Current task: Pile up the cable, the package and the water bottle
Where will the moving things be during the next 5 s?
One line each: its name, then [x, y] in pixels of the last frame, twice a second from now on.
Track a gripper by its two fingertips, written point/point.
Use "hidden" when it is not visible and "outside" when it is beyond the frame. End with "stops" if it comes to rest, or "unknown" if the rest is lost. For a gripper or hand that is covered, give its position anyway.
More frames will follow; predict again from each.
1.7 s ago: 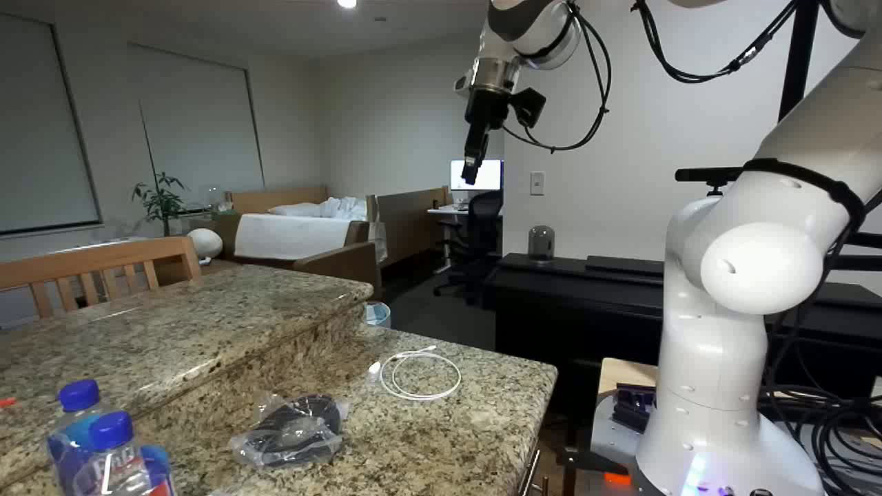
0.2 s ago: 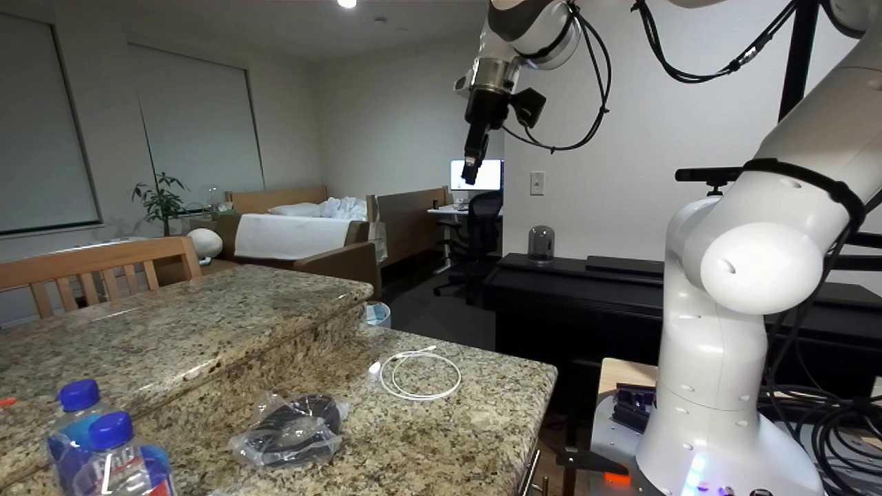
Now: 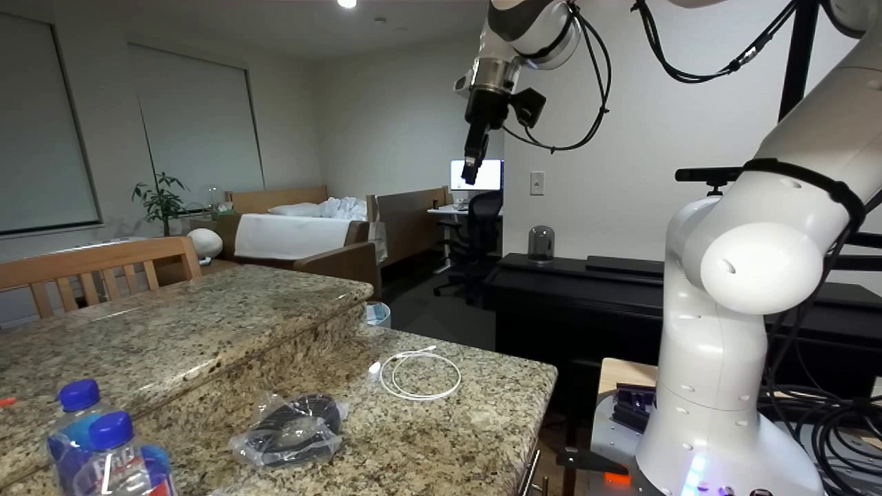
gripper: [470, 186]/[466, 181] [470, 186]/[466, 181] [460, 188]/[457, 182] [435, 204]/[433, 203] [422, 243]/[424, 249] [421, 240]/[423, 245] [393, 245]/[396, 257] [354, 289]/[352, 318] [363, 339]/[354, 375] [354, 355]/[329, 387] [353, 352]/[326, 385]

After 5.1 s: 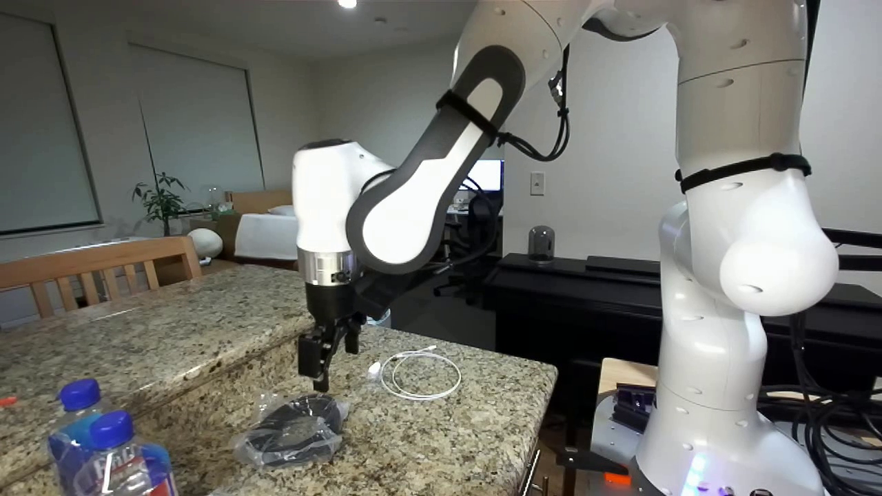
black item in clear plastic package: [292, 431] [292, 431] [292, 431] [292, 434] [295, 438] [299, 429] [309, 417] [355, 392] [401, 367] [427, 356] [430, 361]
gripper: [351, 354]/[322, 388] [349, 384]/[315, 421] [349, 399]/[313, 432] [333, 418]/[312, 435] [318, 430]/[314, 434] [313, 425]/[309, 429] [332, 393]/[327, 397] [389, 376]/[385, 379] [430, 345]/[426, 347] [445, 341]/[442, 343] [450, 340]/[433, 351]

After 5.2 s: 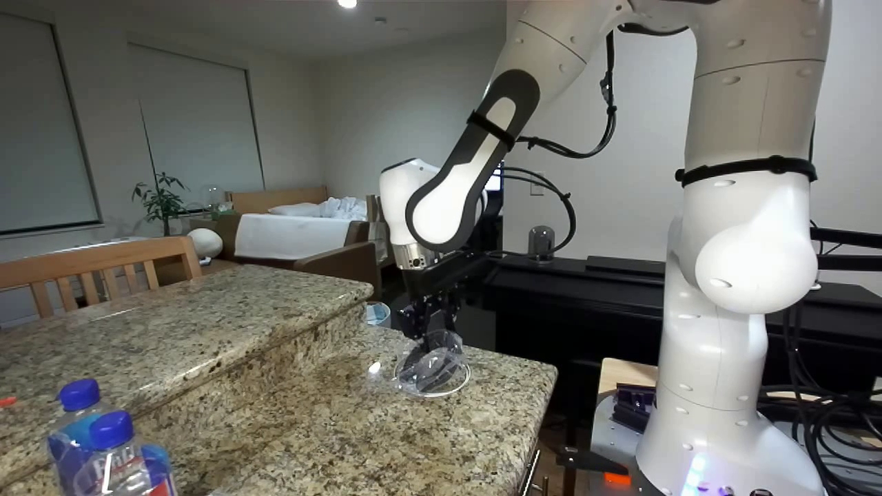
gripper: [450, 335]/[427, 351] [445, 317]/[413, 339] [393, 324]/[357, 351] [318, 321]/[275, 348] [242, 326]/[190, 356] [154, 331]/[82, 367] [95, 357]/[7, 405] [111, 382]/[28, 445] [129, 389]/[55, 455] [133, 393]/[61, 454] [136, 407]/[75, 461]

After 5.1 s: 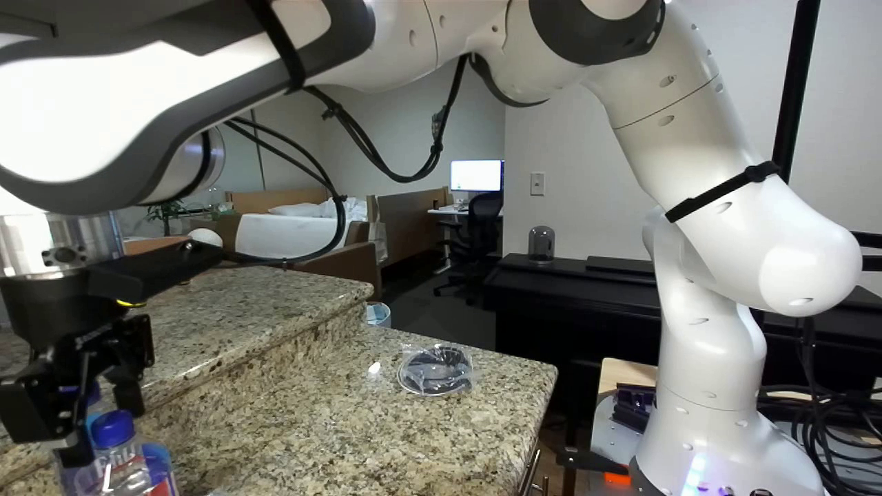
Fiji water bottle with blue cap: [127, 479] [132, 479] [138, 474] [162, 448] [218, 398] [285, 358] [330, 337] [365, 322] [401, 304] [433, 298] [452, 305]
gripper: [133, 414]/[81, 461] [120, 431]/[95, 454] [127, 427]/[102, 450] [145, 387]/[122, 406] [206, 330]/[189, 344] [269, 302]/[258, 311] [329, 284]/[325, 290] [336, 287]/[332, 293] [378, 268]/[379, 271] [422, 260]/[426, 261] [442, 273]/[447, 274]

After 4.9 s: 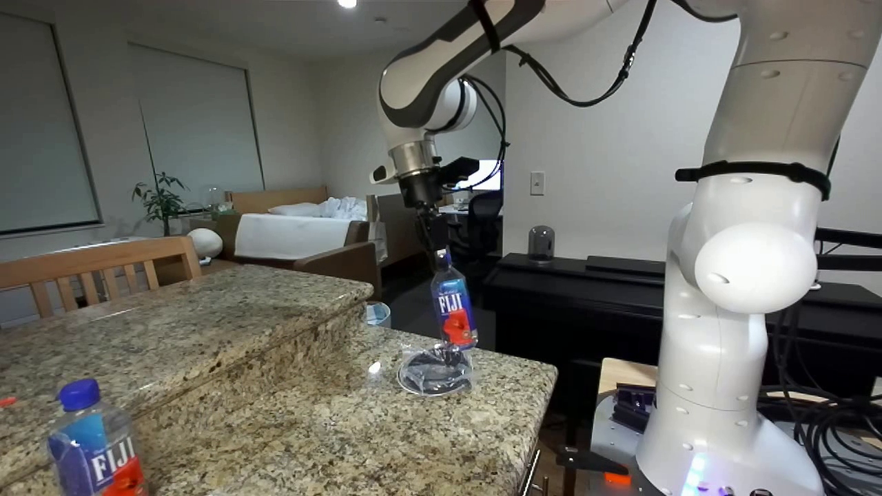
Fiji water bottle with blue cap: [453, 303] [449, 309] [445, 314] [446, 312] [450, 312] [437, 323] [419, 336] [414, 340] [419, 339] [426, 338] [430, 336]
gripper: [438, 270]/[443, 271] [444, 281]/[450, 282] [437, 279]/[442, 281] [439, 276]/[445, 278] [446, 275]/[452, 277] [445, 279]/[452, 282] [383, 309]/[390, 316] [380, 311]/[386, 319] [395, 302]/[399, 309] [410, 302]/[413, 309] [417, 299]/[420, 305]

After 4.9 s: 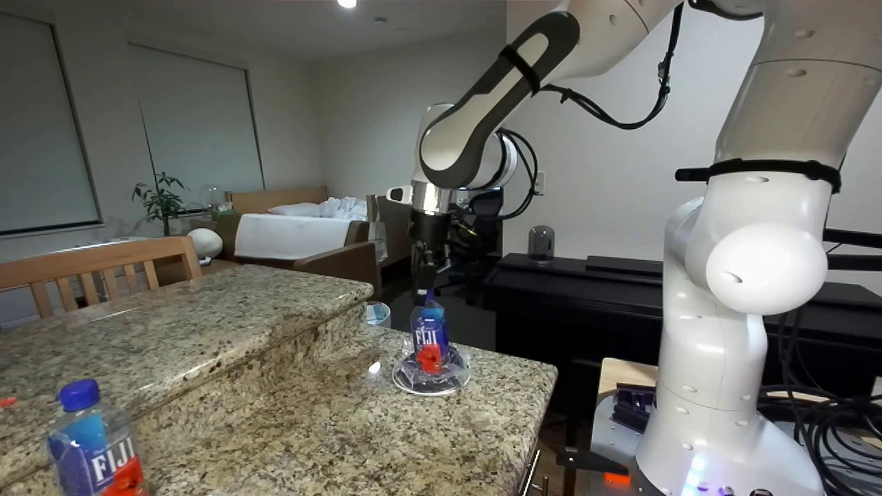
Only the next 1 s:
gripper: [416, 300]/[418, 306] [417, 288]/[420, 299] [419, 270]/[425, 284]

